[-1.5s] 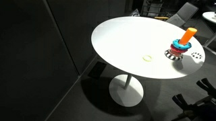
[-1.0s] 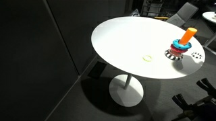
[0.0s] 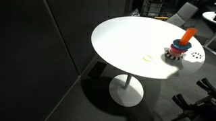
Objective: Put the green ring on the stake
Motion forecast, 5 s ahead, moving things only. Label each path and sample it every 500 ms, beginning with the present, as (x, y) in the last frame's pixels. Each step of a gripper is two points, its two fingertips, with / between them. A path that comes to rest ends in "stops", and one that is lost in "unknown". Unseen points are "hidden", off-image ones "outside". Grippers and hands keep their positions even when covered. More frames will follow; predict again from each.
gripper: outside (202, 14)/(193, 20) (189, 19)/(182, 25) (189, 20)/(181, 26) (184, 27)/(177, 34) (177, 39)/(171, 46) (168, 46)/(162, 53) (162, 50)/(157, 58) (158, 50)/(152, 57) (153, 49)/(147, 56) (150, 51)/(145, 57)

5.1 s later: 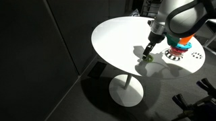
green ring: (147, 58) (147, 58) (147, 58) (147, 58) (148, 56) (151, 50) (157, 40) (167, 30) (180, 22) (190, 23) (194, 27)
gripper: (149, 51)/(144, 58) (149, 52)/(144, 59) (150, 52)/(145, 59) (150, 53)/(145, 60) (149, 54)/(146, 59) (152, 48)/(148, 53) (158, 38)/(154, 43) (169, 26)/(165, 31) (182, 17)/(178, 22) (192, 21)/(189, 26) (196, 24)/(192, 30)

